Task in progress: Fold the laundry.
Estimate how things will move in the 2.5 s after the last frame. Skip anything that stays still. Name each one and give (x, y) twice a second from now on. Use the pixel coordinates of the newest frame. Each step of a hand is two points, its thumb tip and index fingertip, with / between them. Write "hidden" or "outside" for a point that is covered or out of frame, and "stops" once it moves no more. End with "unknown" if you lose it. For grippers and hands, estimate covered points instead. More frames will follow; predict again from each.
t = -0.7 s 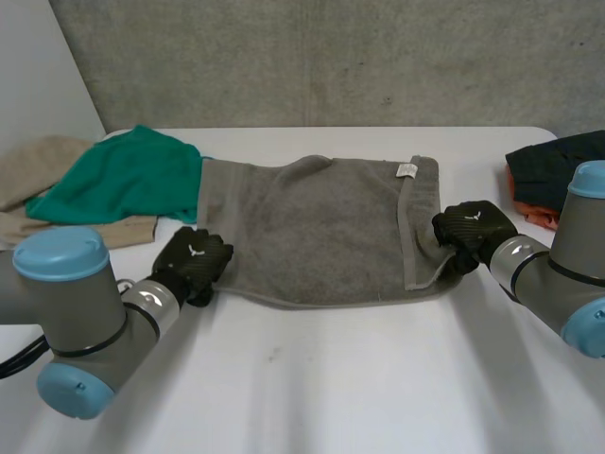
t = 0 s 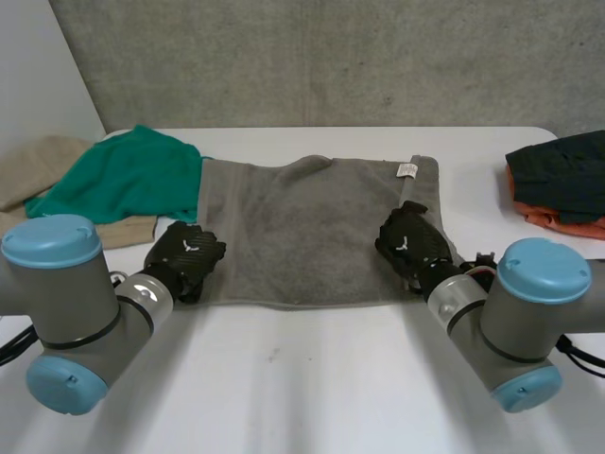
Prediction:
gray towel: (324, 234) (324, 234) (328, 233) (332, 233) (338, 235) (345, 233)
left black-gloved robot hand: (196, 295)/(223, 251) (192, 311)/(222, 258) (193, 320)/(226, 269) (196, 322)/(229, 274) (200, 296)/(224, 257) (167, 271)/(192, 234)
right black-gloved robot hand: (410, 281)/(380, 246) (437, 277)/(395, 235) (453, 252)/(426, 217) (469, 233)/(456, 204) (491, 234)/(483, 205) (553, 271)/(537, 255)

